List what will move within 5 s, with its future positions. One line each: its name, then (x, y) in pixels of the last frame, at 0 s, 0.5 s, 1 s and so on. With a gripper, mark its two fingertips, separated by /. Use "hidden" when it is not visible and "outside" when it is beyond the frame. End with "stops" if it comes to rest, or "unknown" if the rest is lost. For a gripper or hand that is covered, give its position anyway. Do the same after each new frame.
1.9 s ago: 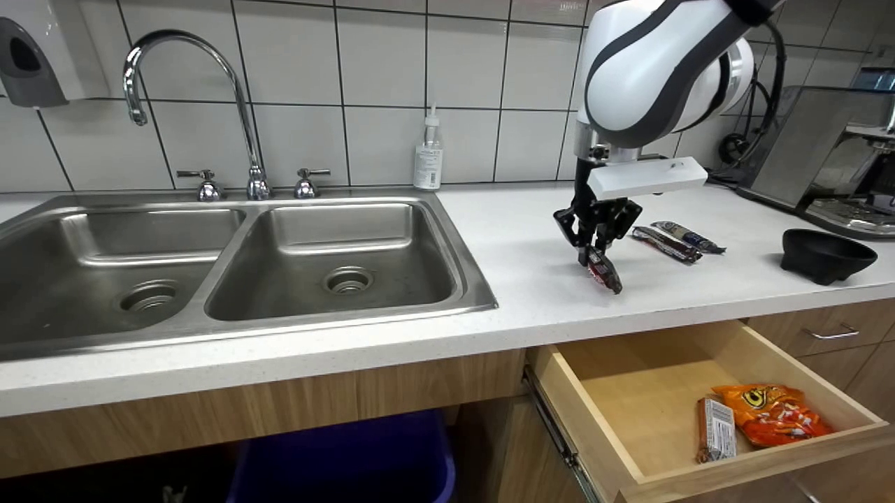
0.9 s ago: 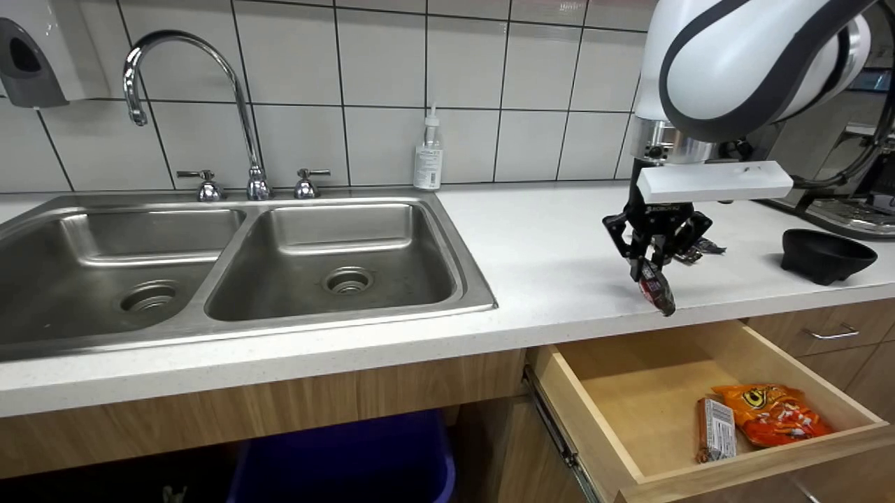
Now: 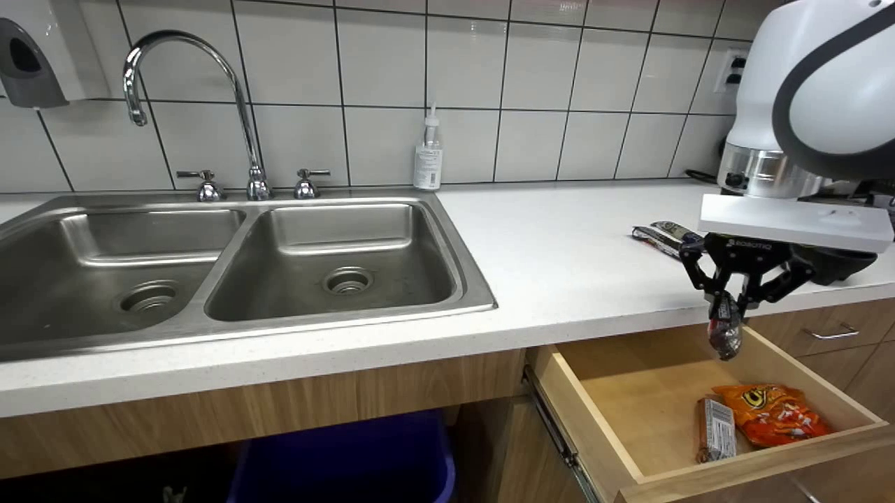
red and silver snack packet: (724, 326) (763, 353) (779, 373) (792, 397) hidden hidden hidden hidden hidden hidden hidden
gripper: (734, 320)/(714, 317) (777, 348)/(756, 342) (795, 363)/(773, 356) (814, 393)/(792, 384) (841, 412)/(789, 391) (850, 399)/(760, 365) (836, 368)/(748, 335) (832, 340)/(744, 312) (821, 300)/(737, 278) (805, 272)/(729, 257) (777, 253)/(709, 242)

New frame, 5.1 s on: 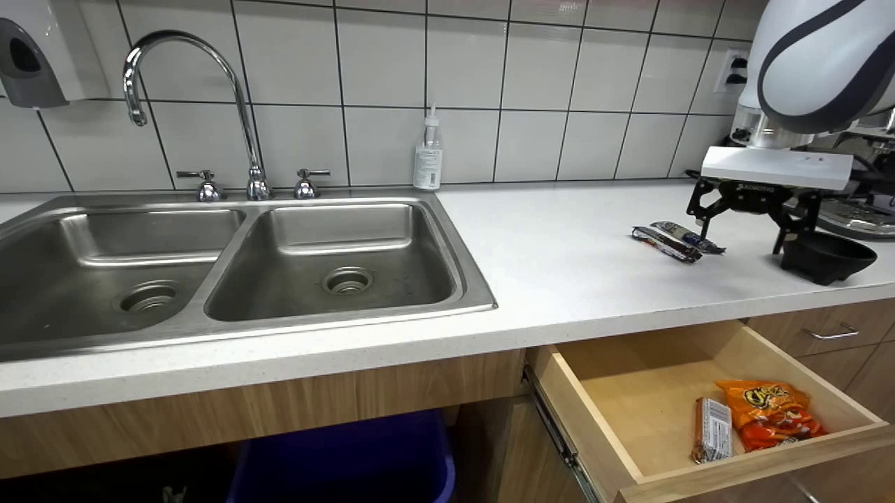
gripper: (773, 250)/(705, 240) (741, 240)/(681, 235) (726, 242)/(667, 239) (717, 241)/(660, 238) (715, 237)/(659, 234) (707, 232)/(654, 230) (703, 231)/(653, 231) (700, 233)/(652, 235) (699, 234)/(652, 238) stops

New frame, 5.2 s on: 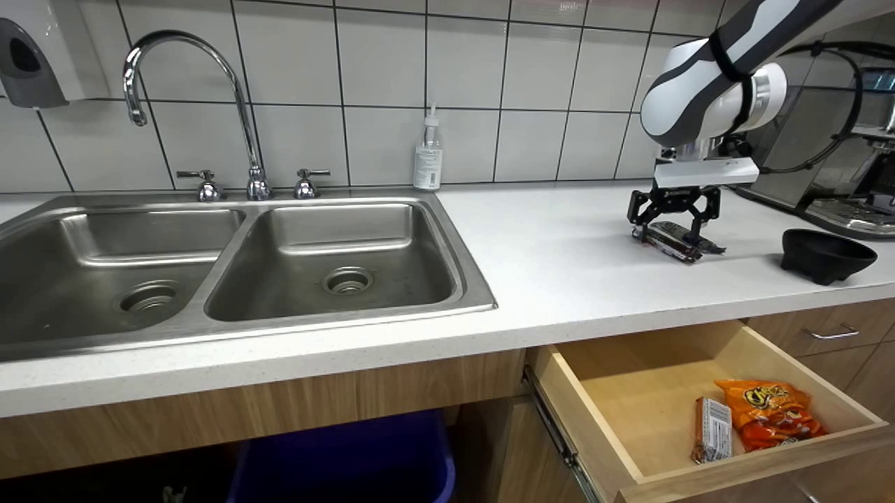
brown candy bar: (666, 245) (666, 245) (667, 245) (665, 243) (662, 240) (662, 237) (665, 236) (672, 243) (685, 255) (702, 271) (727, 288)
gripper: (692, 238)/(645, 242) (688, 239)/(642, 241) (686, 242)/(644, 242) (671, 246)/(655, 247) (667, 246)/(657, 246) (664, 239)/(656, 239) (665, 239)/(658, 238) (673, 245)/(665, 245) (687, 257)/(678, 255) (705, 272)/(695, 269) (730, 290)/(720, 286)

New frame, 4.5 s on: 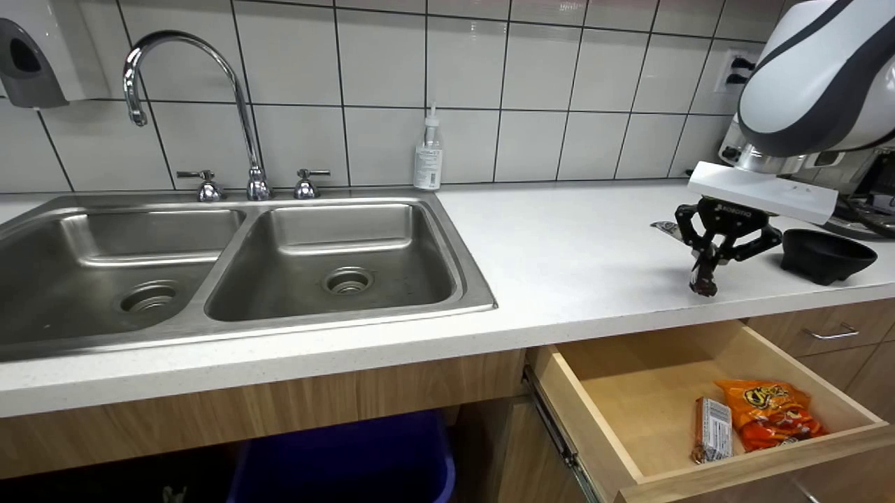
brown candy bar: (703, 272) (728, 290) (751, 312) (773, 336) (774, 354) (756, 368) (729, 383) (680, 377) (653, 367) stops
gripper: (706, 273)/(696, 270) (732, 292)/(722, 288) (757, 313)/(746, 307) (784, 346)/(771, 340) (796, 365)/(783, 359) (779, 378)/(768, 372) (742, 381)/(733, 375) (752, 392)/(712, 369) (770, 396)/(706, 359) (773, 382)/(709, 342) (780, 352)/(715, 313)

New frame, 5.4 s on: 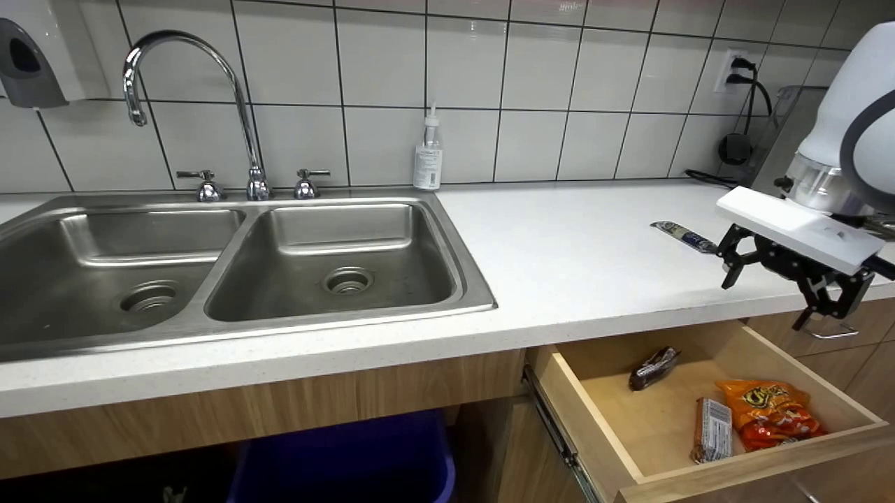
gripper: (796, 325)/(728, 289) (824, 294)/(751, 264) (823, 258)/(750, 238) (800, 242)/(734, 228) (774, 231)/(714, 221) (753, 224)/(698, 217) (733, 225)/(683, 219) (717, 227)/(669, 224) (712, 235)/(666, 232) stops

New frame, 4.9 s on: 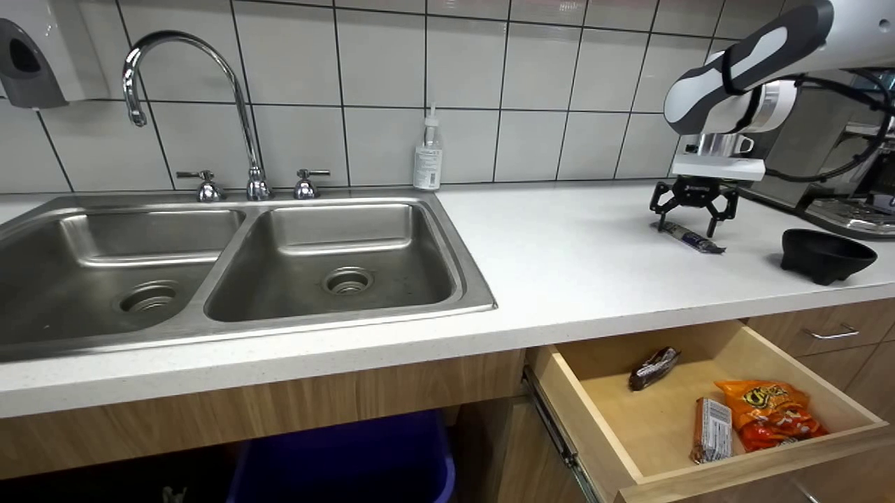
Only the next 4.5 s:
dark blue snack bar: (688, 238) (687, 237) (679, 232) (675, 225) (672, 221) (674, 224) (688, 237) (706, 254) (724, 273) (743, 291)
gripper: (708, 236)/(663, 231) (694, 236)/(668, 234) (686, 235)/(672, 233) (681, 226)/(667, 224) (678, 219)/(663, 217) (680, 224)/(664, 222) (695, 236)/(678, 232) (715, 250)/(696, 245) (732, 270)/(712, 263) (757, 293)/(734, 285)

